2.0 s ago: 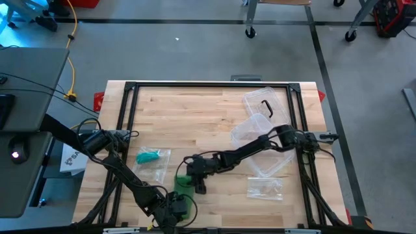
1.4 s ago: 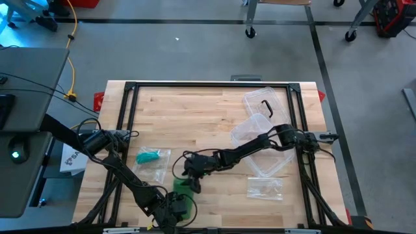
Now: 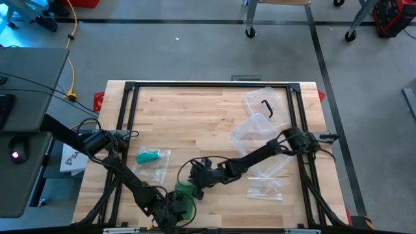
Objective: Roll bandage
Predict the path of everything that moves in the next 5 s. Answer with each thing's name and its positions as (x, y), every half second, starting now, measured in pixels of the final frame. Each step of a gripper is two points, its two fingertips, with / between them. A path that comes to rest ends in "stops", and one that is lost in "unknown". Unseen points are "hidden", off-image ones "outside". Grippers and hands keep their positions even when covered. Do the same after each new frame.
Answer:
green bandage: (185, 200) (185, 201) (185, 202) (186, 203) (186, 205) (186, 205) (187, 204) (186, 203) (181, 200) (178, 196) (177, 196)
robot's left gripper: (183, 219)/(183, 219) (183, 219)/(183, 219) (182, 221)/(182, 221) (184, 223)/(184, 224) (184, 223)/(184, 233) (179, 189)/(181, 197) (181, 186)/(183, 194) (181, 189)/(182, 197) (179, 188)/(180, 191) (175, 180)/(173, 186) (176, 184)/(175, 196)
robot's right gripper: (188, 181)/(189, 179) (185, 206)/(185, 205) (187, 185)/(187, 185) (188, 183)/(188, 183) (189, 183)/(189, 181) (191, 196)/(191, 186) (193, 195)/(193, 190) (193, 190)/(193, 188) (192, 197)/(192, 189) (187, 195)/(188, 186) (189, 203)/(187, 195)

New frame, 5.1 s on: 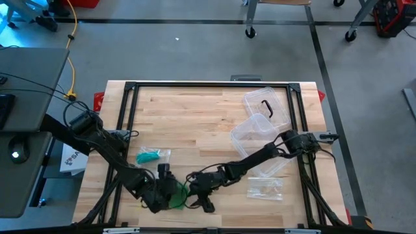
green bandage: (177, 196) (175, 198) (174, 201) (174, 203) (174, 210) (169, 220) (168, 222) (172, 217) (185, 198) (202, 166) (205, 168)
robot's left gripper: (177, 181)/(176, 192) (175, 190)/(175, 193) (168, 206)/(168, 206) (175, 197)/(175, 200) (175, 208)/(175, 209) (174, 208)/(174, 211) (169, 223)/(165, 233) (172, 212)/(170, 220) (187, 192)/(187, 196) (204, 160)/(204, 163) (204, 159)/(205, 166)
robot's right gripper: (191, 206)/(188, 198) (188, 201)/(186, 192) (187, 195)/(186, 186) (186, 192)/(185, 184) (192, 184)/(194, 176) (194, 185)/(195, 177) (199, 182)/(200, 174) (204, 182)/(205, 173) (250, 201)/(249, 191) (272, 215)/(273, 205) (277, 201)/(278, 192)

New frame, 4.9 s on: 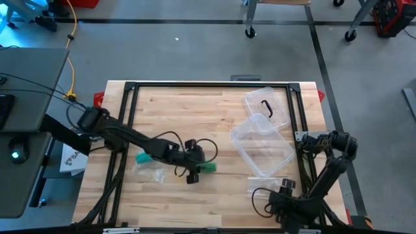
empty clear zip bag: (265, 189) (266, 191) (238, 205) (218, 200) (216, 201) (216, 204) (214, 210) (215, 210) (215, 210) (215, 209) (214, 205)
robot's left gripper: (204, 160)/(205, 167) (205, 169)/(204, 177) (215, 205)/(214, 209) (219, 206)/(215, 215) (214, 197)/(213, 203) (207, 202)/(207, 202) (208, 207)/(208, 207) (210, 208)/(210, 208) (210, 208)/(210, 208) stops
robot's right gripper: (277, 203)/(278, 194) (275, 201)/(276, 198) (253, 221)/(253, 220) (234, 213)/(234, 213) (228, 211)/(228, 211) (230, 211)/(228, 202) (233, 218)/(233, 211) (227, 212)/(227, 211) (223, 212)/(223, 211) (229, 215)/(229, 208) (229, 206)/(230, 202)

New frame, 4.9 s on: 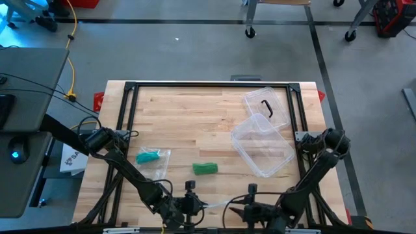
empty clear zip bag: (214, 205) (214, 205) (214, 206) (214, 197) (213, 199) (213, 199) (213, 200) (210, 196) (209, 194) (209, 193) (216, 192)
robot's left gripper: (209, 205)/(209, 205) (209, 205)/(209, 205) (209, 205)/(209, 205) (207, 192)/(208, 199) (226, 195)/(226, 203) (228, 199)/(227, 202) (224, 197)/(224, 199) (220, 198)/(220, 198) (209, 198)/(209, 199) (204, 203)/(204, 204) (207, 206)/(206, 210)
robot's right gripper: (230, 208)/(230, 203) (233, 206)/(233, 201) (229, 206)/(229, 204) (228, 201)/(228, 201) (227, 200)/(227, 200) (227, 200)/(227, 200) (228, 202)/(228, 202) (228, 206)/(228, 202) (222, 212)/(219, 205) (222, 211)/(221, 209) (222, 204)/(222, 204)

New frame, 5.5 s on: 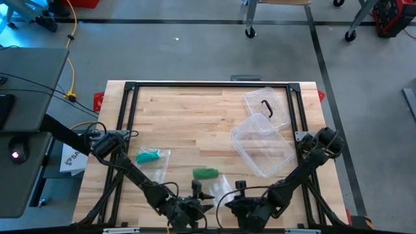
empty clear zip bag: (222, 191) (220, 190) (216, 200) (214, 206) (212, 207) (212, 207) (213, 207) (213, 208) (212, 207) (210, 206) (209, 205)
robot's left gripper: (215, 197)/(214, 205) (214, 193)/(214, 201) (215, 200)/(215, 200) (204, 202)/(204, 202) (202, 204)/(202, 204) (203, 203)/(203, 203) (207, 205)/(207, 205) (204, 206)/(204, 206) (204, 205)/(204, 205) (203, 195)/(203, 202) (217, 202)/(217, 208)
robot's right gripper: (225, 205)/(225, 205) (224, 201)/(224, 201) (227, 206)/(227, 206) (224, 212)/(224, 205) (215, 210)/(215, 203) (215, 204)/(215, 204) (212, 201)/(212, 201) (214, 204)/(215, 197) (214, 204)/(214, 204) (218, 207)/(218, 207) (218, 207)/(218, 207)

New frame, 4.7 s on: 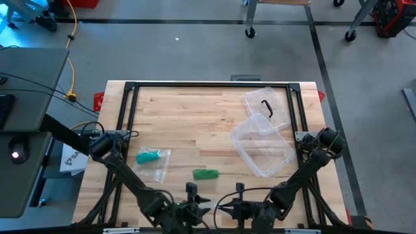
robot's left gripper: (210, 198)/(210, 206) (217, 204)/(217, 208) (218, 208)/(218, 209) (214, 206)/(214, 207) (212, 205)/(212, 211) (218, 206)/(217, 213) (217, 206)/(217, 207) (207, 203)/(207, 205) (198, 204)/(198, 205) (193, 204)/(193, 206) (195, 202)/(194, 209)

